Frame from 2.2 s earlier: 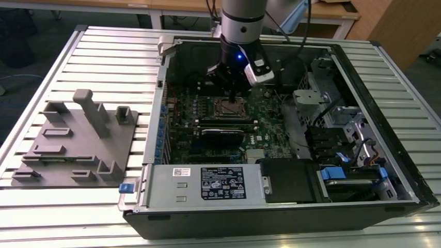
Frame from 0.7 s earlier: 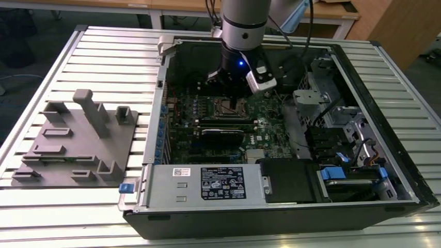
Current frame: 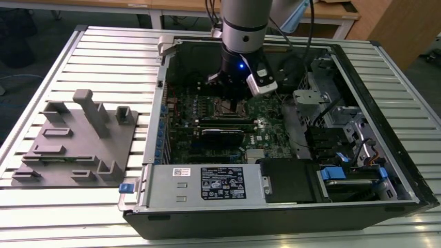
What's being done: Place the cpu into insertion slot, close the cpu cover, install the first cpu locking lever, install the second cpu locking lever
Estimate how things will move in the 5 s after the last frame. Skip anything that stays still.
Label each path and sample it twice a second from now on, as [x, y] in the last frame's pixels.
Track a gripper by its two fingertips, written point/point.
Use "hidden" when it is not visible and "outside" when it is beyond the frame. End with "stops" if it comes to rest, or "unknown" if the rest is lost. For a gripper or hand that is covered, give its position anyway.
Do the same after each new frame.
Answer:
gripper: [233, 112]/[233, 112] [232, 113]/[231, 113] [230, 113]/[230, 113] [228, 115]/[228, 115] [227, 117]/[227, 117] stops

